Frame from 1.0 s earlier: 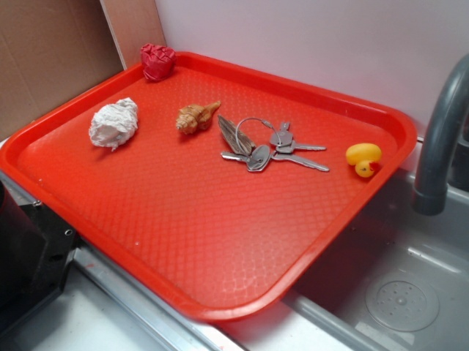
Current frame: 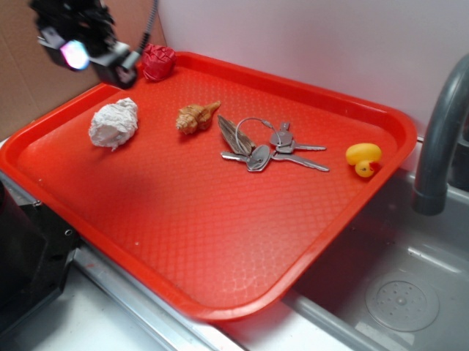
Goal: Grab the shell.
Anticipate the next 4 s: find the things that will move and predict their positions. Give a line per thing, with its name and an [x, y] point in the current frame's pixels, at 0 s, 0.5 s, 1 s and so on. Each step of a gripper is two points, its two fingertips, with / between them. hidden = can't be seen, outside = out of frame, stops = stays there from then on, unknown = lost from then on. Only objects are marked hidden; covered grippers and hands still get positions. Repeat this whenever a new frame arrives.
tan spiral shell: [196, 118] [196, 118] [196, 118] [195, 117] [195, 116] [184, 111] [172, 106] [143, 69] [134, 61]
brown piece of wood: [235, 136] [235, 136] [235, 136] [235, 136] [235, 136] [239, 134] [242, 132] stops
robot's right gripper: [81, 67]/[122, 79] [137, 108]/[169, 127] [147, 118]/[178, 137] [146, 120]/[178, 138] [169, 121]/[202, 141] [187, 115]/[219, 135] [154, 110]/[178, 121] [117, 82]/[141, 98] [106, 67]/[132, 77]

